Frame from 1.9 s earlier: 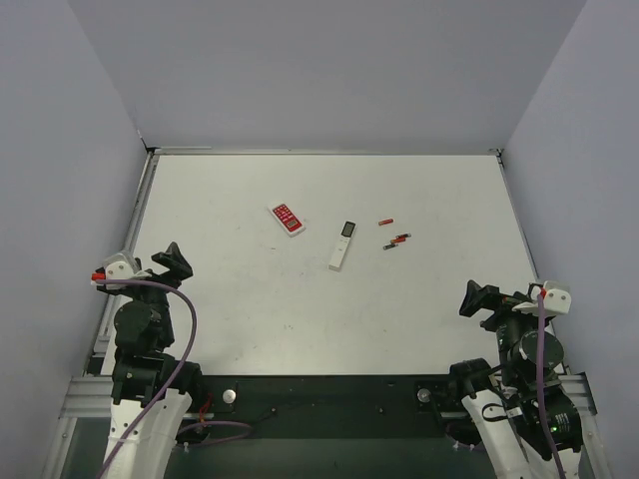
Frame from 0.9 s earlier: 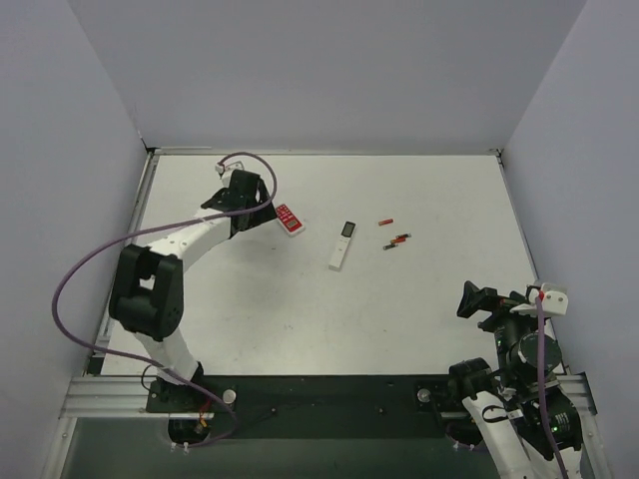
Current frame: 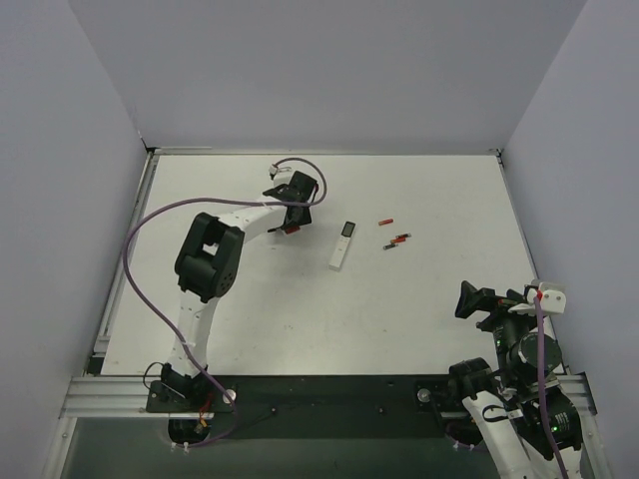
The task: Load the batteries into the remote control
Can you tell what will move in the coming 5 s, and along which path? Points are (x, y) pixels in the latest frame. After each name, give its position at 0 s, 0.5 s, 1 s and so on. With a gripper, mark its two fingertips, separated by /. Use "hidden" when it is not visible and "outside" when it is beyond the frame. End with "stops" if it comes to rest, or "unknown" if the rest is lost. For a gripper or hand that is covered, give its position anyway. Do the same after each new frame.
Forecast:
red and white remote control: (288, 219) hidden (316, 263) (335, 280) (343, 281) (351, 282) (358, 282) (358, 283) (358, 285) (355, 287) (347, 287)
robot's left gripper: (273, 227)/(298, 221) (269, 255)/(290, 252) (301, 274)/(320, 278) (322, 288)/(333, 298) (330, 288)/(338, 300) (324, 280)/(337, 297) (318, 279)/(339, 305) (334, 275)/(355, 299) (347, 283)/(360, 300) (350, 286)/(359, 298) (355, 293)/(358, 300)
robot's right gripper: (464, 282)/(504, 288) (456, 283)/(495, 286) (401, 281)/(430, 274) (361, 275)/(375, 263) (346, 281)/(350, 268) (349, 273)/(352, 268) (363, 268)/(370, 276) (366, 270)/(371, 281) (369, 272)/(371, 284) (366, 275)/(367, 288) (359, 284)/(362, 297)

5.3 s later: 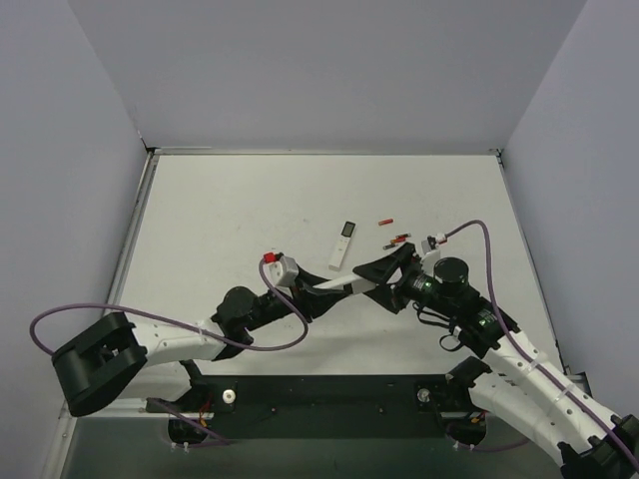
red and white remote control: (342, 286) (323, 286) (311, 287) (312, 287) (311, 289) (310, 288) (300, 299) (298, 310) (303, 313) (300, 312) (298, 312)
white battery cover: (360, 283) (342, 282) (331, 282) (332, 283) (332, 285) (340, 282) (367, 296) (360, 301) (358, 300) (357, 301) (351, 299)
robot's left gripper: (344, 283)/(348, 290) (306, 266)/(310, 268) (309, 291)/(311, 290) (311, 288)/(312, 287) (310, 293)/(312, 291) (309, 292)/(311, 290) (300, 301)/(303, 299) (299, 312)/(302, 310) (305, 314)/(310, 311) (276, 311)/(298, 305) (276, 297)/(301, 306)
robot's right gripper: (356, 272)/(363, 288) (360, 273)/(382, 265) (334, 281)/(350, 278) (327, 281)/(337, 281) (332, 286)/(335, 285) (343, 280)/(345, 280) (366, 289)/(366, 289) (358, 298)/(358, 298) (353, 295)/(353, 295) (353, 294)/(353, 294) (343, 293)/(343, 293)

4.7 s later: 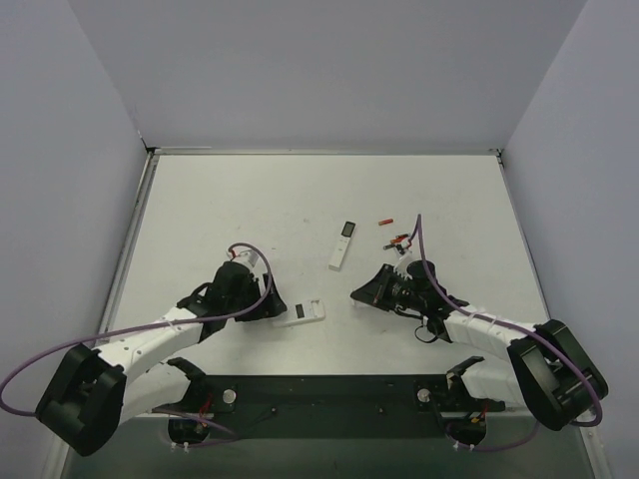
white battery cover: (356, 301) (347, 296) (338, 291) (331, 286) (331, 286) (344, 286) hidden hidden hidden (359, 311) (359, 311)
robot's left gripper: (261, 312)/(287, 308) (288, 292)/(310, 312) (310, 275)/(328, 306) (325, 268)/(341, 302) (330, 274)/(340, 296) (342, 270)/(352, 291) (357, 287)/(364, 306) (361, 302)/(367, 321) (352, 297)/(362, 325) (281, 248)/(307, 263) (238, 266)/(267, 277)
robot's right gripper: (352, 295)/(352, 295) (337, 281)/(337, 281) (332, 284)/(332, 284) (330, 287)/(330, 287) (330, 286)/(330, 286) (348, 283)/(362, 280) (415, 279)/(446, 286) (425, 283)/(459, 291) (423, 271)/(461, 276) (405, 244)/(437, 248) (386, 226)/(411, 224)

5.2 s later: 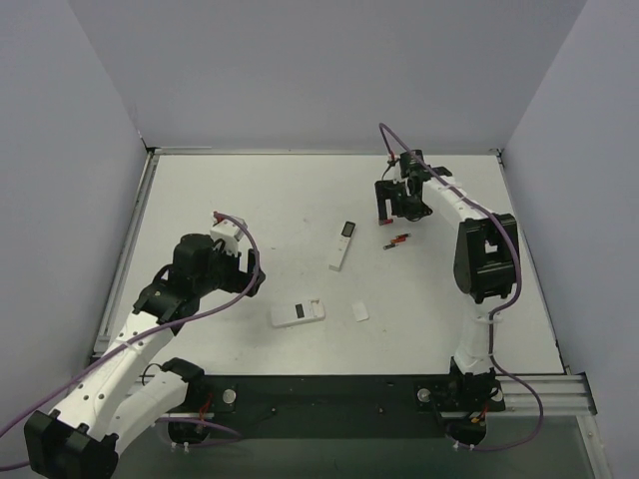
red battery: (385, 222) (385, 222) (385, 222) (385, 222) (379, 227) (369, 236) hidden (318, 312) (316, 310) hidden hidden
robot's left gripper: (234, 266)/(265, 276) (234, 266)/(265, 276) (235, 266)/(265, 277) (235, 267)/(265, 277) (236, 267)/(265, 277) (242, 268)/(270, 275) (232, 282)/(259, 277) (187, 269)/(218, 266) (178, 270)/(209, 265) stops
robot's right gripper: (380, 221)/(404, 219) (376, 219)/(394, 216) (376, 221)/(391, 219) (377, 221)/(390, 219) (376, 227)/(386, 224) (350, 245)/(358, 238) (323, 295)/(326, 284) (317, 309)/(317, 298) (311, 309)/(310, 298) stops

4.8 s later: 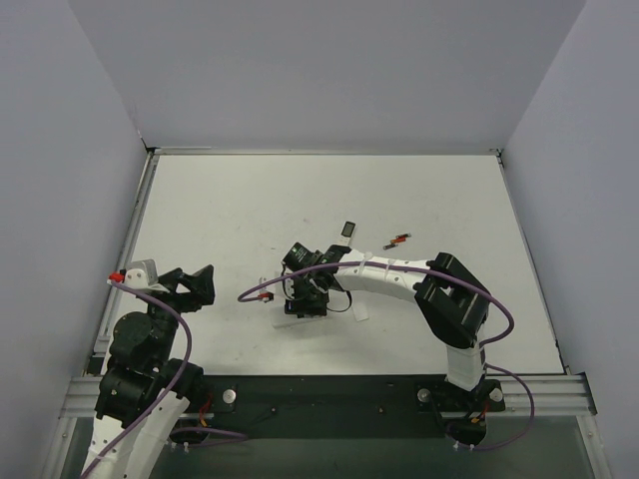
robot's left gripper: (180, 270)/(211, 265) (181, 270)/(212, 266) (199, 273)/(228, 268) (252, 308)/(275, 302) (267, 311)/(284, 307) (267, 314)/(284, 310) (270, 316)/(283, 313) stops
robot's right gripper: (310, 313)/(309, 300) (310, 315)/(309, 299) (304, 292)/(307, 276) (321, 296)/(323, 288) (320, 297)/(322, 289) (314, 299)/(315, 293) (311, 299)/(312, 295) (312, 303)/(313, 300) (315, 305)/(315, 304) (313, 288)/(315, 285) (319, 304)/(321, 303)

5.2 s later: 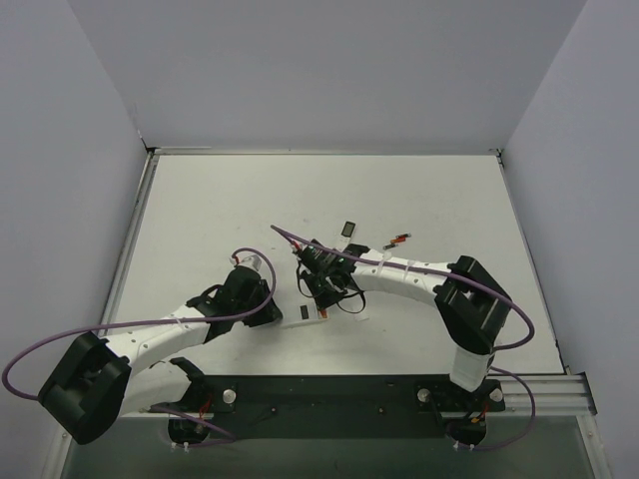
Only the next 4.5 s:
red and white remote control: (303, 314) (304, 314) (305, 314) (305, 314) (304, 312) (301, 306) (296, 299) (294, 293) (297, 293) (310, 298)
red battery: (323, 310) (323, 310) (323, 309) (323, 309) (322, 308) (319, 306) (313, 302) (308, 298) (306, 300) (318, 306)
robot's left gripper: (275, 317)/(282, 315) (275, 319)/(284, 316) (269, 321)/(286, 316) (268, 321)/(286, 316) (268, 322)/(285, 316) (267, 317)/(283, 307) (280, 302)/(286, 298) (279, 282)/(285, 280) (294, 284)/(301, 285) (301, 286)/(309, 287)
robot's right gripper: (320, 308)/(320, 308) (321, 309)/(322, 309) (323, 294)/(326, 293) (326, 306)/(329, 305) (327, 306)/(327, 306) (323, 306)/(323, 306) (318, 305)/(318, 305) (317, 297)/(324, 299) (318, 292)/(324, 295) (314, 292)/(320, 295)

